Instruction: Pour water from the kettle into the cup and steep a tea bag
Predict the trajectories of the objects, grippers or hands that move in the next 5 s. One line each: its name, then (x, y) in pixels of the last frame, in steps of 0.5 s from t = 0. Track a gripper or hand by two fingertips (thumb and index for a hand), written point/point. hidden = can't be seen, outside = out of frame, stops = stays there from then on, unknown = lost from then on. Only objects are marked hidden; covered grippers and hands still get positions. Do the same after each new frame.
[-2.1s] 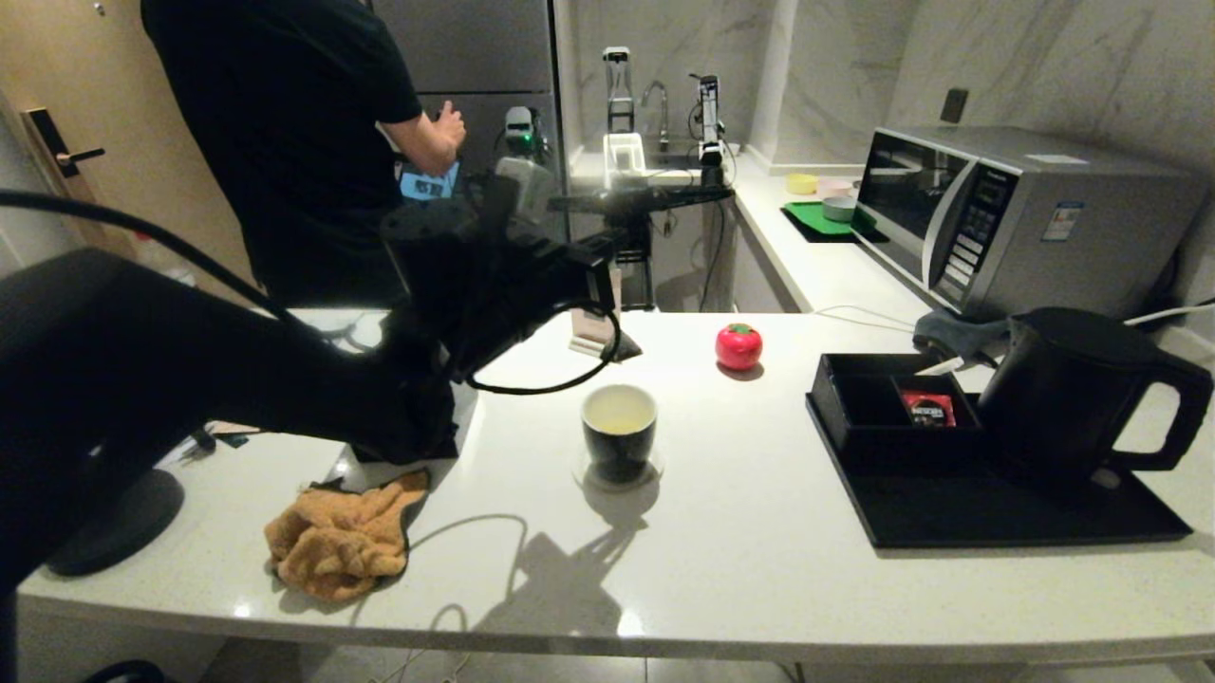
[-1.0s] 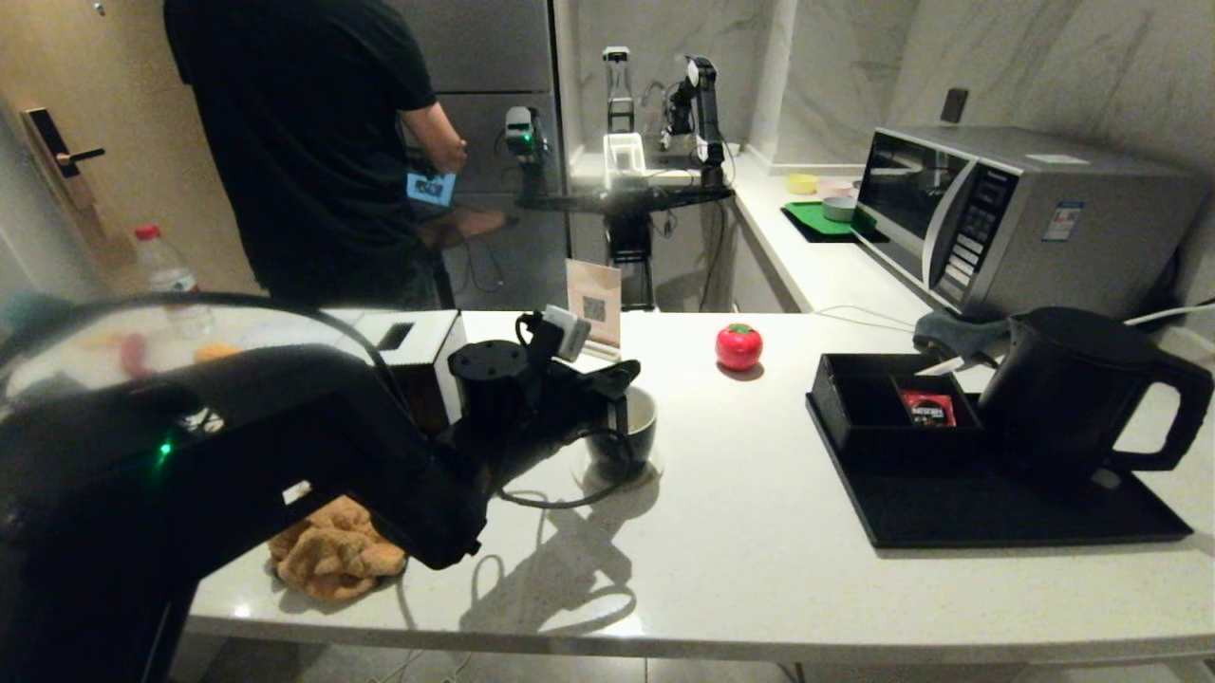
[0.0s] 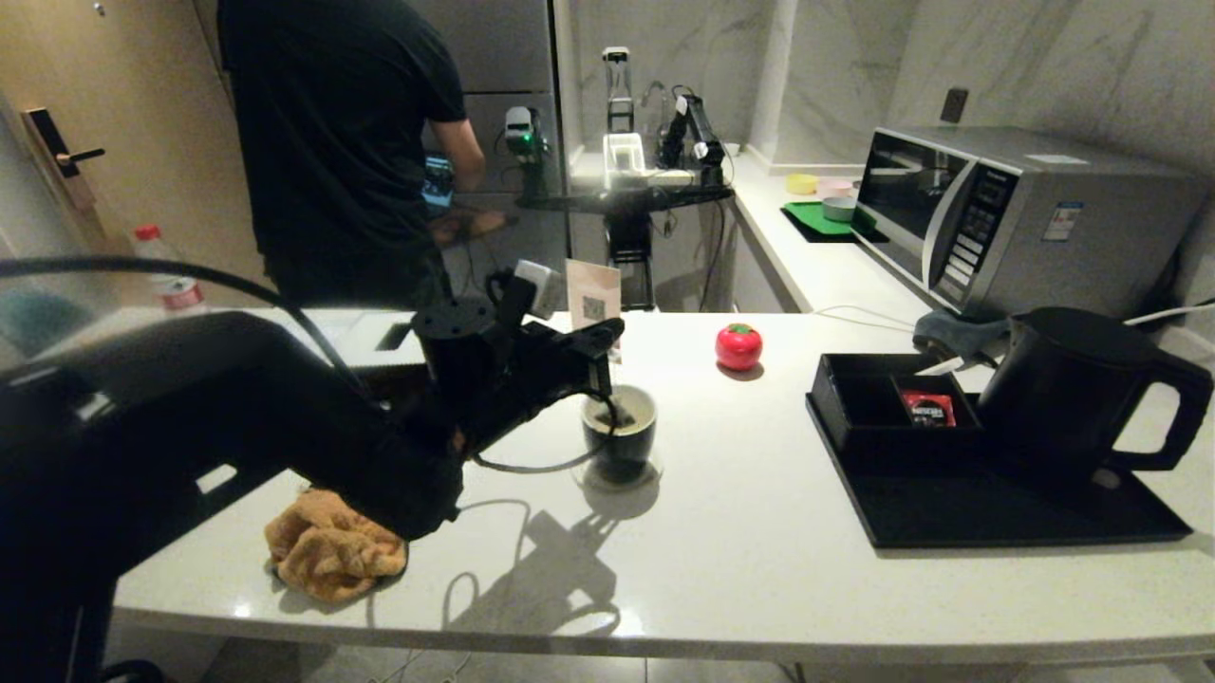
tea bag: (613, 414) (601, 387) (595, 393) (583, 383) (571, 373) (523, 335) (461, 286) (429, 286) (421, 330) (456, 340) (456, 335)
hand on the right: (477, 163)/(477, 180) (481, 163)/(479, 182) (482, 163)/(481, 182) (484, 160)/(483, 179) (486, 158)/(485, 175) (484, 148)/(487, 163) (482, 135)/(488, 148) (466, 126)/(475, 134) (444, 114)/(456, 121) (419, 105)/(432, 113) (434, 118)/(446, 130)
robot's left gripper: (623, 322)/(624, 322) (614, 288)/(616, 289) (599, 300)/(601, 301) (568, 301)/(569, 301) (560, 277)/(562, 277) (507, 226)/(508, 226) (447, 178)/(449, 178) (400, 177)/(402, 177) (403, 230)/(405, 230) (409, 261)/(410, 261) (407, 256)/(409, 256)

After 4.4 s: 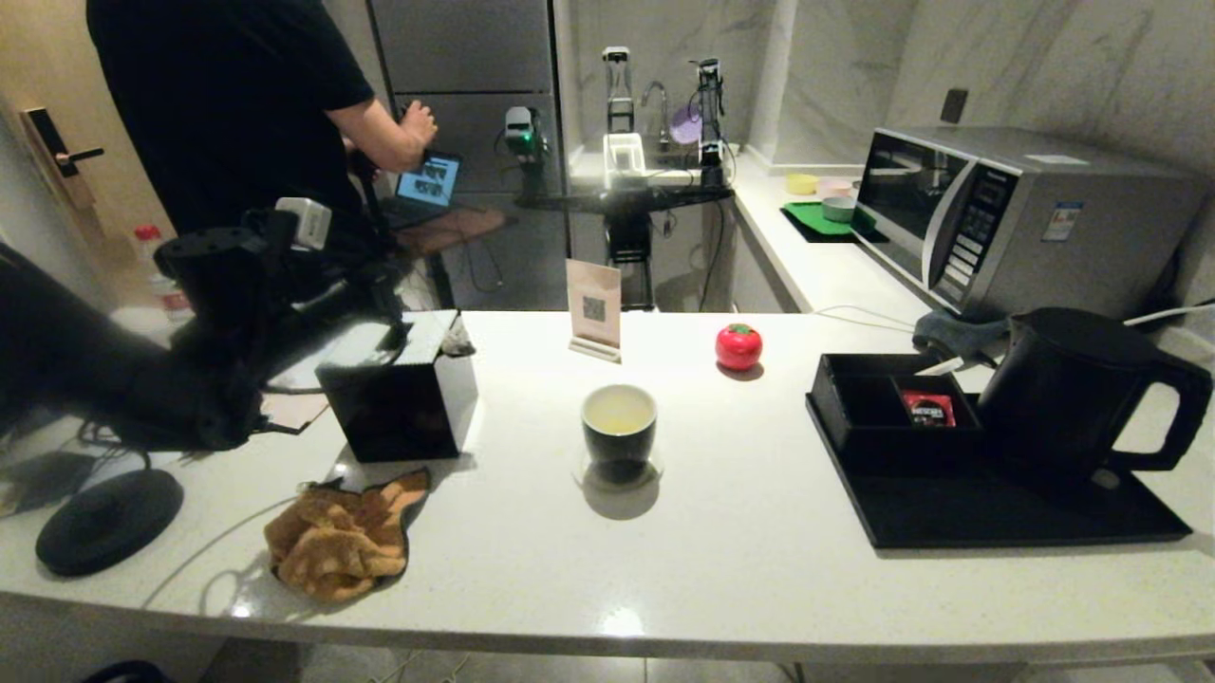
tea bag: (456, 341) (456, 336) (449, 331) (428, 324) (425, 315) (395, 327) (393, 333) (394, 330) (404, 309) (399, 319) (394, 329)
hand on the right: (416, 102)/(429, 110) (431, 116)/(443, 126) (445, 128)/(457, 141) (455, 136)/(466, 151) (460, 140)/(471, 156) (461, 140)/(473, 156) (462, 137)/(471, 151) (451, 126)/(460, 136) (452, 129)/(457, 142) (464, 140)/(466, 156) (476, 152)/(474, 169)
robot's left gripper: (409, 262)/(410, 262) (407, 256)/(409, 256) (410, 255)/(411, 255) (395, 229)/(396, 230) (382, 233)/(384, 233) (352, 260)/(354, 260) (381, 277)/(382, 277) (392, 258)/(394, 258) (388, 223)/(390, 224) (383, 262)/(385, 263) (379, 275)/(380, 275)

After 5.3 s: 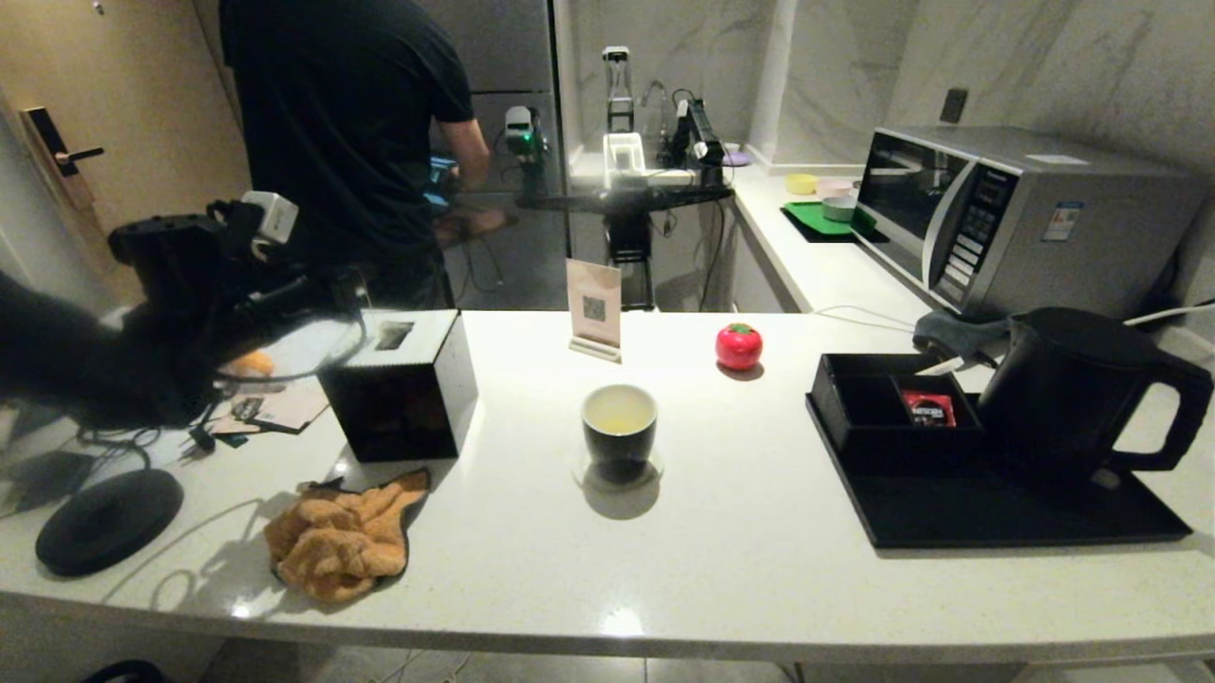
robot's left gripper: (374, 266)/(375, 266) (361, 245)/(363, 245) (348, 245)/(350, 245) (356, 270)/(358, 270) (377, 289)/(379, 290) (383, 305)/(384, 305) (365, 292)/(403, 295) (342, 258)/(398, 263) (325, 236)/(389, 243) (310, 250)/(377, 256) (304, 270)/(373, 277)

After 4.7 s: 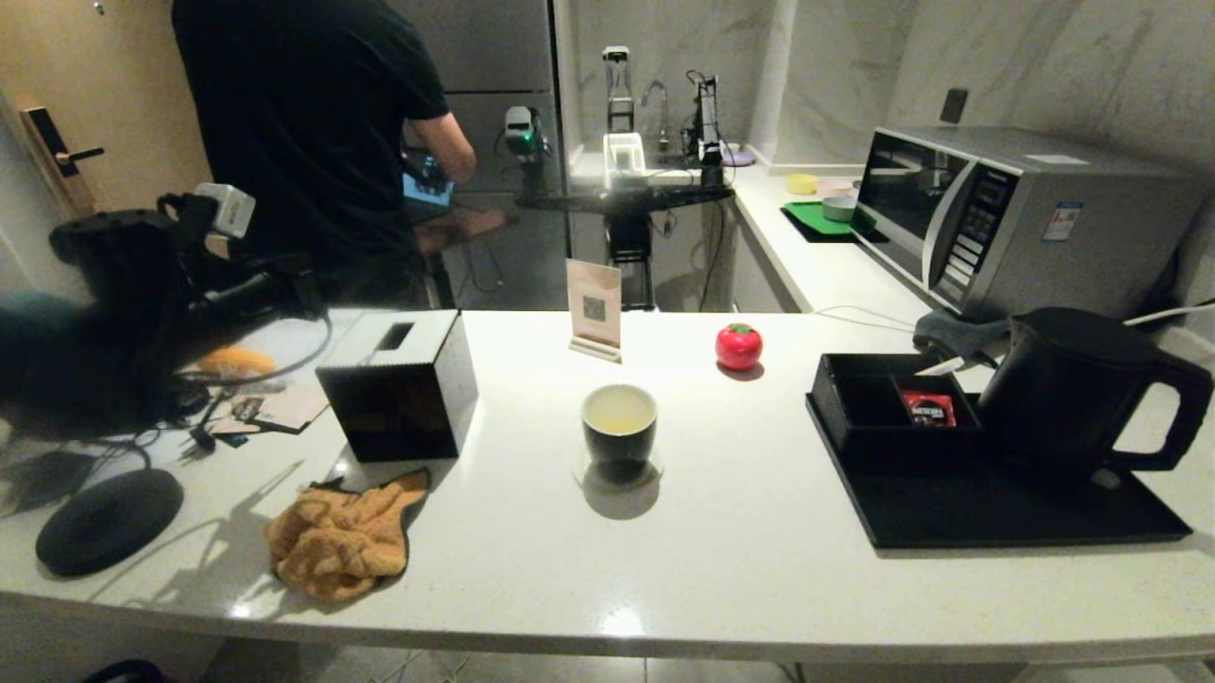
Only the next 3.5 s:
robot's left gripper: (309, 257)/(376, 263) (304, 264)/(359, 270) (318, 283)/(319, 283) (277, 351)/(279, 352) (196, 502)/(199, 503) outside outside outside

